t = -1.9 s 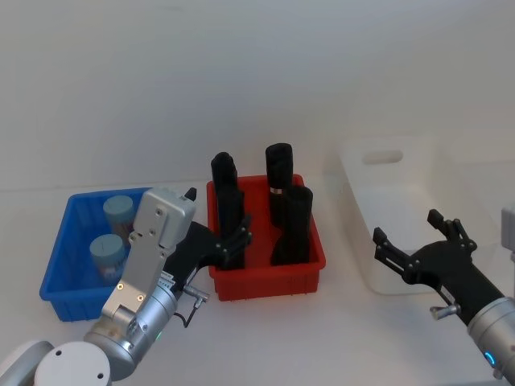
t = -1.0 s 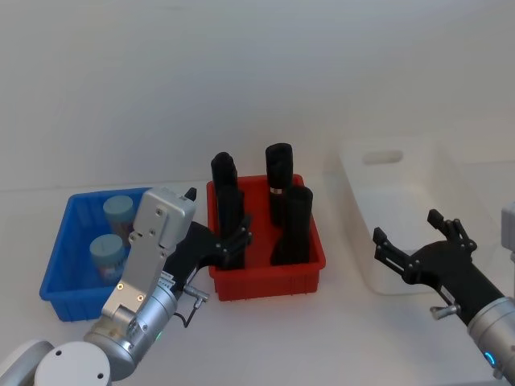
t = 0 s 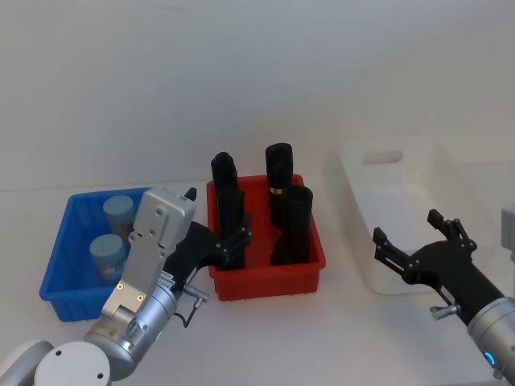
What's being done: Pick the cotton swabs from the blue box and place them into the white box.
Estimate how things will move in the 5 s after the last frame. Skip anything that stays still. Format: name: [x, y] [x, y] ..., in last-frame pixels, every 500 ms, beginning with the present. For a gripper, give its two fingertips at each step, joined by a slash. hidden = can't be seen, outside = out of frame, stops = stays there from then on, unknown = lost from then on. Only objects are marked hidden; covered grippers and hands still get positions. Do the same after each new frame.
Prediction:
cotton swab jar with light blue lid: [109, 258] [109, 258] [109, 258] [109, 258] [109, 258] [110, 258] [112, 258] [114, 257] [123, 243] [144, 225] [176, 214]
robot's left gripper: [192, 195]/[245, 220] [176, 195]/[227, 217] [140, 201]/[189, 218] [100, 216]/[149, 227] [81, 232]/[128, 240] [79, 243]/[124, 249] [83, 248]/[127, 253] [97, 247]/[125, 251] [106, 228]/[135, 236] [128, 205]/[157, 216] [162, 191]/[189, 205]

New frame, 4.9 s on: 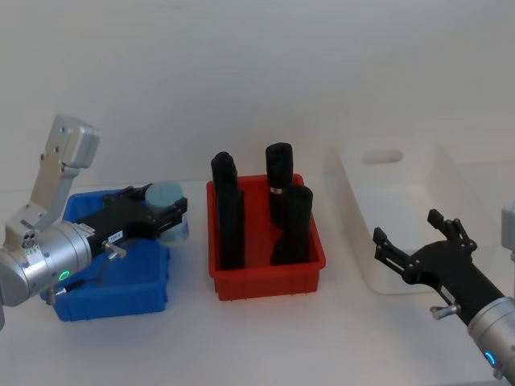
cotton swab jar with light blue lid: [167, 214] [208, 213] [237, 214] [246, 215] stops
robot's left gripper: [154, 192]/[182, 206] [203, 188]/[228, 205] [229, 189]/[253, 207] [237, 189]/[261, 208] [239, 189]/[263, 209] [240, 189]/[264, 209] [240, 189]/[264, 209] [240, 189]/[264, 209] [240, 189]/[264, 209] [239, 189]/[263, 208] [233, 185]/[269, 214]
robot's right gripper: [377, 233]/[429, 214] [377, 233]/[429, 215] [376, 233]/[429, 215] [358, 244]/[408, 221] [315, 259]/[358, 226] [280, 268]/[319, 230] [264, 262]/[301, 223] [249, 251]/[285, 213] [236, 244]/[269, 209] [231, 239]/[253, 214] [225, 241]/[246, 215]

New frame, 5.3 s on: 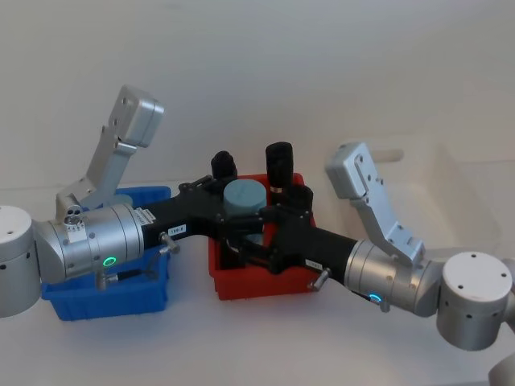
cotton swab jar with light blue lid: [246, 216] [288, 201] [338, 187] [390, 173] [396, 203] [391, 244] [391, 250] stops
robot's left gripper: [233, 185]/[269, 214] [233, 185]/[269, 214] [233, 185]/[269, 214] [233, 185]/[269, 214] [233, 185]/[269, 214] [233, 185]/[269, 214] [233, 185]/[269, 214] [233, 185]/[269, 214] [232, 186]/[268, 215] [223, 189]/[264, 219] [212, 192]/[257, 220]
robot's right gripper: [232, 237]/[254, 212] [271, 220]/[296, 199] [328, 198]/[355, 183] [376, 183]/[406, 173] [387, 192]/[416, 184] [381, 198]/[418, 188] [379, 190]/[424, 178] [381, 176]/[427, 164] [382, 176]/[428, 164] [382, 193]/[430, 179] [380, 213]/[430, 197]

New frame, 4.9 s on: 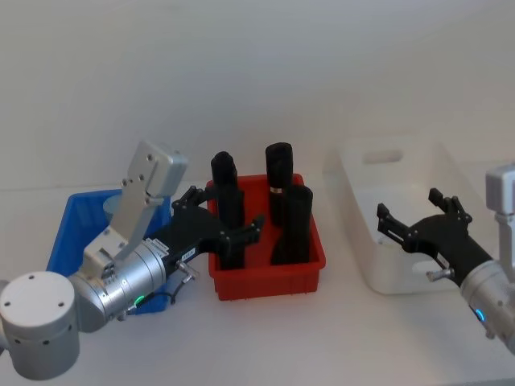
robot's left gripper: [214, 191]/[259, 220] [203, 193]/[252, 220] [193, 195]/[246, 220] stops
robot's right gripper: [380, 209]/[430, 194] [378, 228]/[429, 210] [377, 233]/[429, 215] [377, 233]/[429, 214] [377, 233]/[429, 215] [375, 233]/[426, 214] [359, 230]/[406, 209] [328, 232]/[371, 206] [302, 235]/[341, 209] [286, 230]/[323, 204] [278, 216]/[313, 193]

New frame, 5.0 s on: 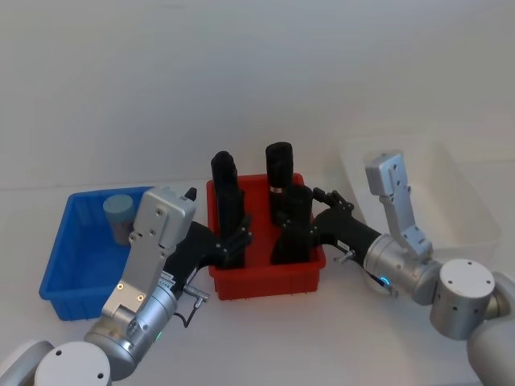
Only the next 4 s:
black folded umbrella: [295, 227] [296, 222] [297, 216] [314, 204] [356, 182] [397, 160] [429, 208] [436, 226] [418, 226]
robot's right gripper: [278, 216]/[313, 193] [277, 205]/[301, 189] [281, 196]/[295, 187] [295, 169]/[308, 161] [331, 137]/[346, 130] [392, 119]/[410, 114] [418, 120]/[456, 111] [422, 122]/[475, 110] [424, 122]/[478, 110]

